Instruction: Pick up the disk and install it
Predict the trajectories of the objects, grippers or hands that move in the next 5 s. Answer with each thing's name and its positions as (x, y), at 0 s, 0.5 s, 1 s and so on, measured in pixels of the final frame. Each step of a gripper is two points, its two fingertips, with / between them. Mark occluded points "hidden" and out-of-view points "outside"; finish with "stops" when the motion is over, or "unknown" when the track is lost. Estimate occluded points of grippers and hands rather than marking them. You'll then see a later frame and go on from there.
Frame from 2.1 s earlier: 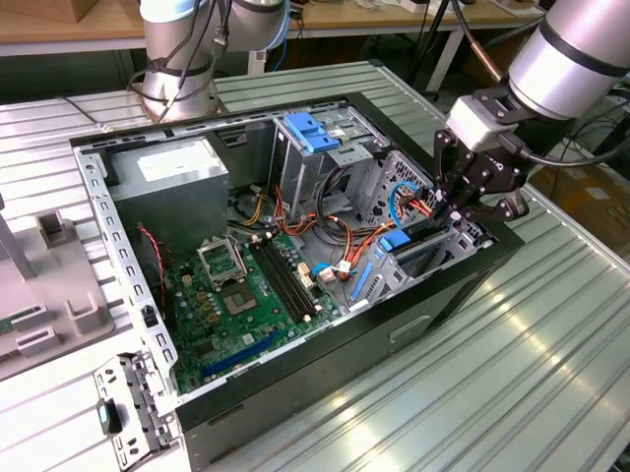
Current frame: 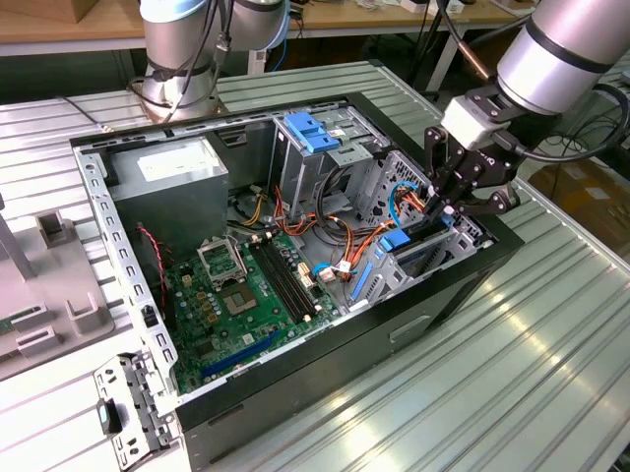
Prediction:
gripper: (431, 211)/(435, 215) (432, 211)/(435, 215) (431, 212)/(435, 216) (430, 204)/(440, 215) (426, 209)/(432, 216) (427, 209)/(432, 216) (434, 202)/(440, 209) (440, 198)/(446, 205) (443, 198)/(445, 200) (446, 197)/(447, 197) (450, 191)/(450, 192)

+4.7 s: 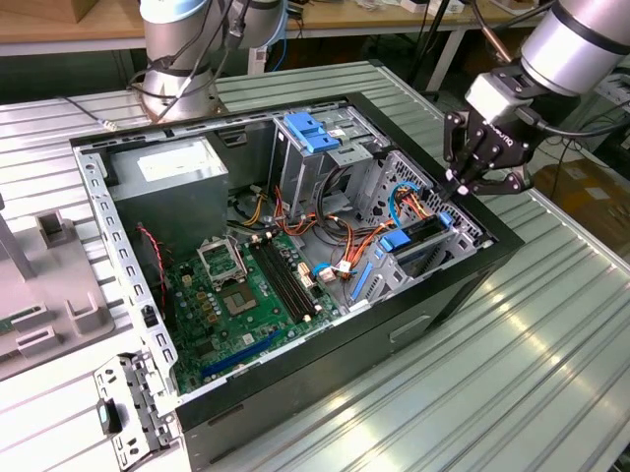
gripper: (448, 195)/(448, 195) (450, 190)/(450, 190) (450, 190)/(450, 190) (447, 191)/(447, 192) (443, 191)/(443, 191) (442, 191)/(442, 192) (436, 183)/(449, 199) (440, 176)/(453, 192) (436, 176)/(449, 193) (430, 178)/(443, 195) (420, 184)/(433, 200)

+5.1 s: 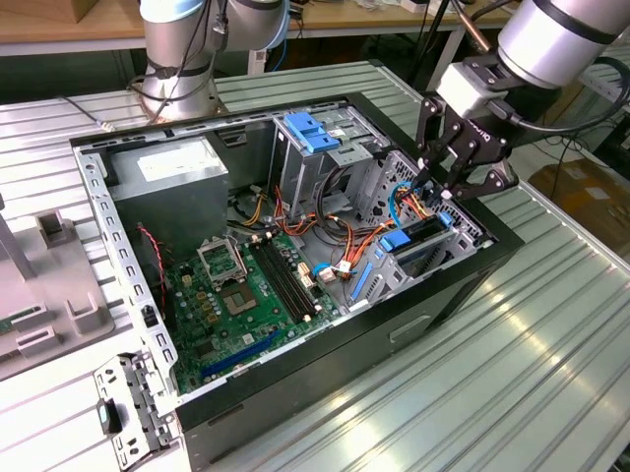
gripper: (419, 185)/(432, 201) (419, 186)/(432, 202) (419, 186)/(432, 202) (422, 190)/(428, 198) (424, 192)/(426, 196) (423, 193)/(426, 197) (423, 196)/(425, 200) (424, 199)/(426, 203) (425, 203)/(428, 207) stops

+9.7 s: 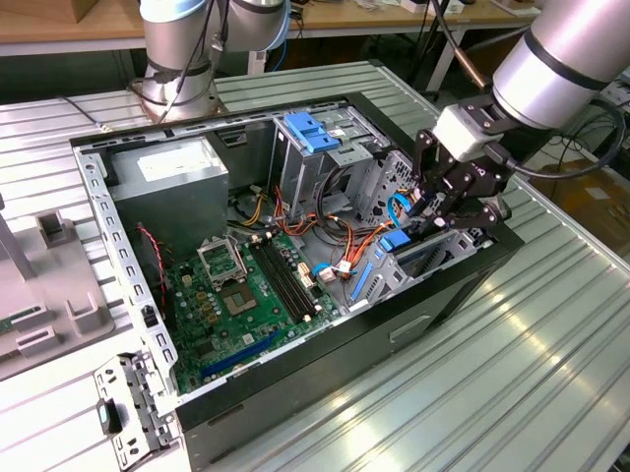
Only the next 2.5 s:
gripper: (417, 212)/(427, 225) (419, 207)/(429, 218) (423, 213)/(423, 213) (423, 217)/(423, 217) (423, 219)/(424, 220) (433, 207)/(433, 208)

